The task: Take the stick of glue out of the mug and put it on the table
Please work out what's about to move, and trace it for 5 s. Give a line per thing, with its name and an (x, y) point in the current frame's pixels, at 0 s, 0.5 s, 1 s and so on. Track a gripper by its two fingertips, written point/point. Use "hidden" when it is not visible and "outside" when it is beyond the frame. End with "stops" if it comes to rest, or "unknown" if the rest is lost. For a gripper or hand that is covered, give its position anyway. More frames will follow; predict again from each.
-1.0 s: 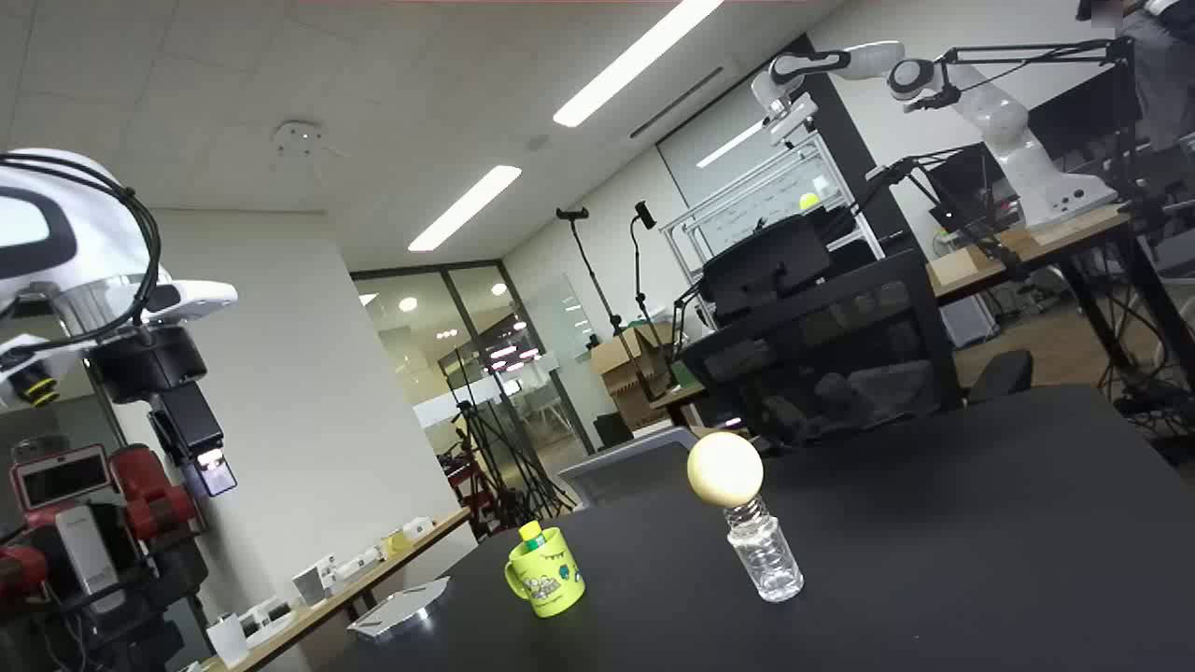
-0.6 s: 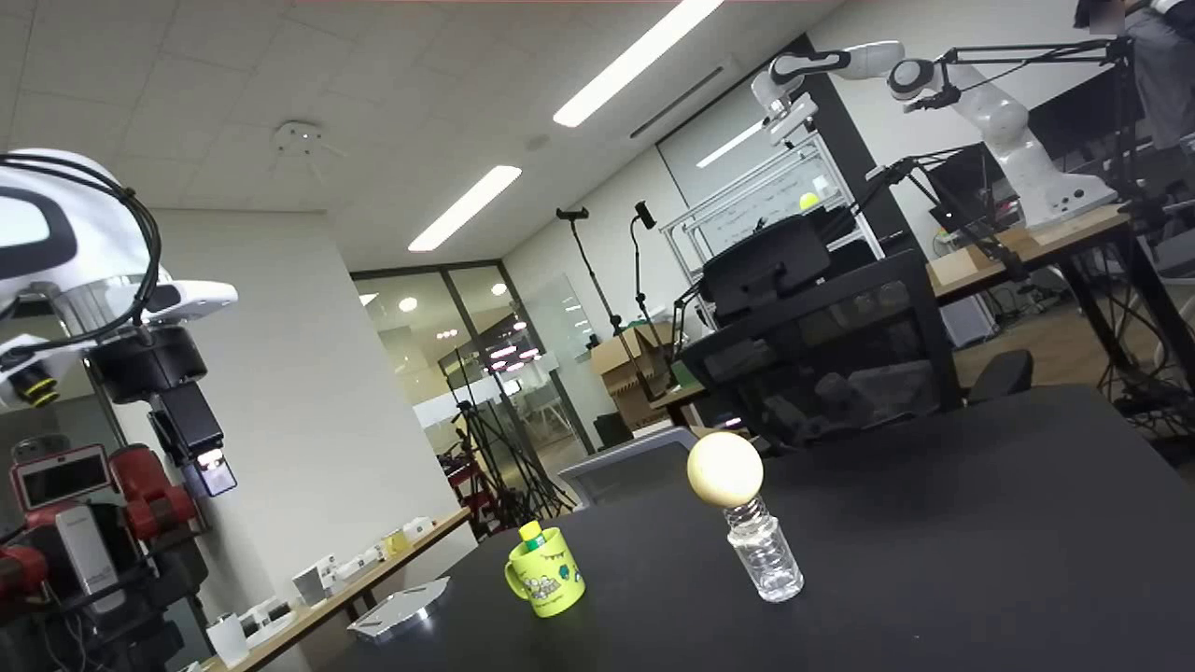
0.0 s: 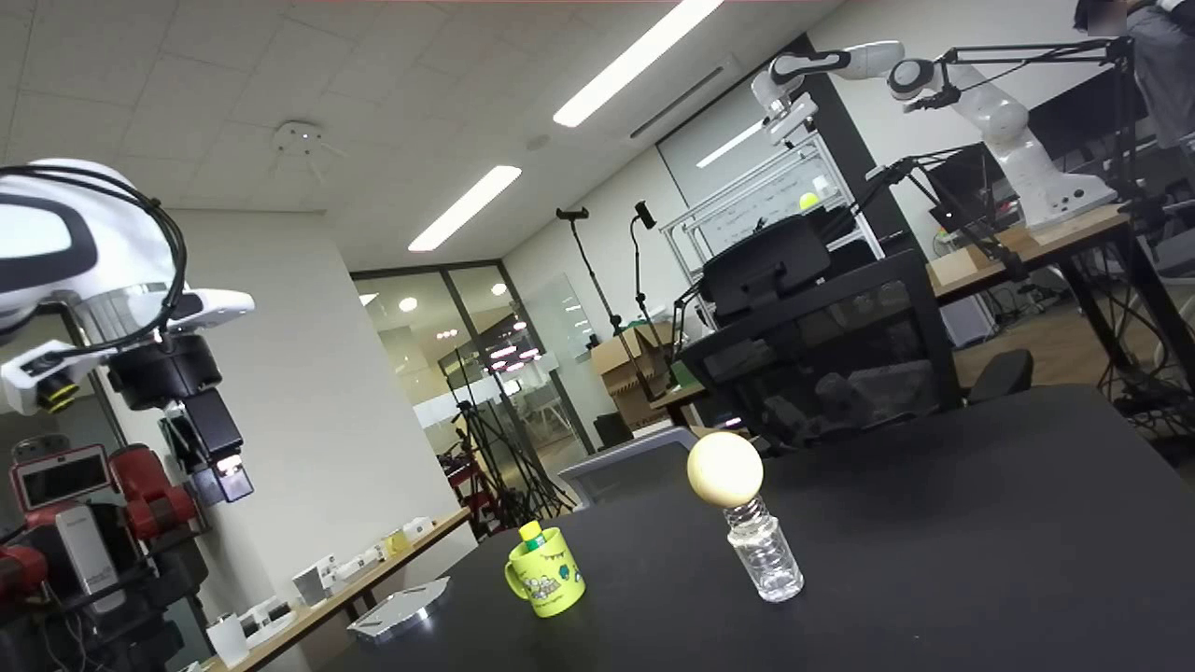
green and yellow glue stick: (543, 562) (543, 562) (543, 562) (543, 562) (543, 562) (542, 557) (549, 562) (542, 567) (543, 567) (540, 569) (521, 527)
gripper: (237, 494)/(218, 498) (360, 513)/(320, 519) (476, 502)/(432, 518) (538, 509)/(499, 524) (545, 527)/(520, 535) (539, 526)/(528, 531) (530, 501)/(527, 503) (521, 489)/(510, 494) (530, 529)/(503, 538) (537, 546)/(515, 552) (531, 537)/(519, 539)

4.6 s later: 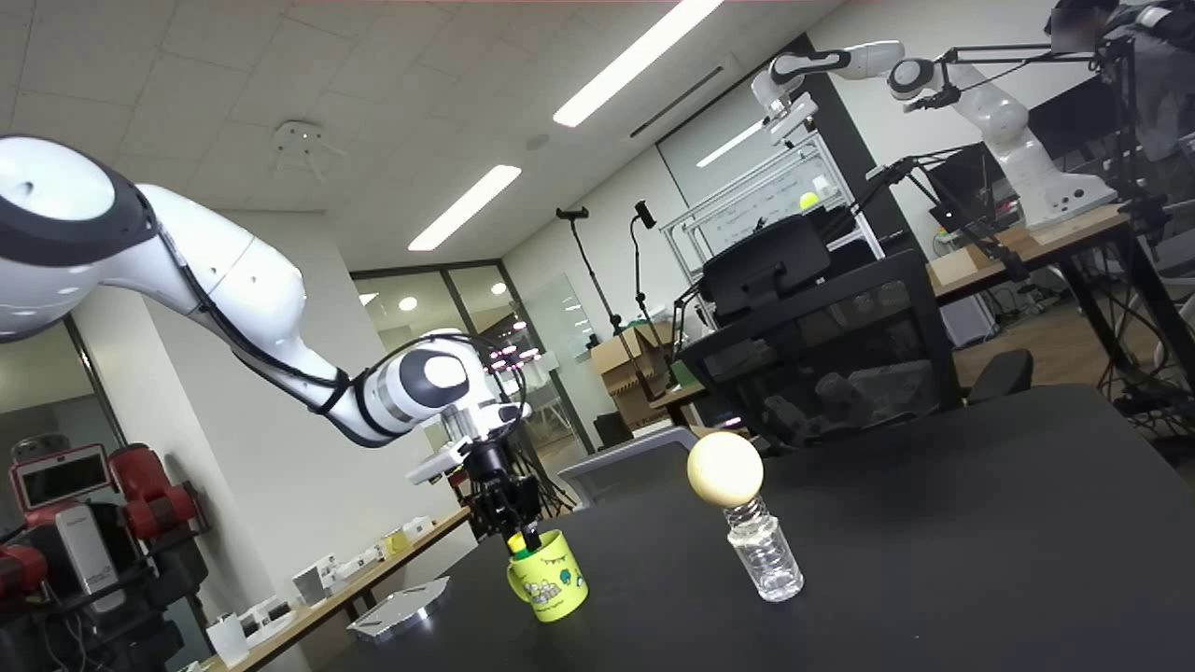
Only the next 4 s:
green and yellow glue stick: (540, 569) (516, 517) (487, 477) (481, 492) (541, 579) (584, 639) (596, 647) (607, 654) (614, 659)
gripper: (536, 549)/(517, 553) (527, 523)/(515, 525) (484, 441)/(474, 444) (455, 457)/(446, 462) (512, 551)/(504, 550) (578, 620)/(568, 611) (596, 649)/(586, 635) (603, 643)/(592, 626) (575, 543)/(553, 528)

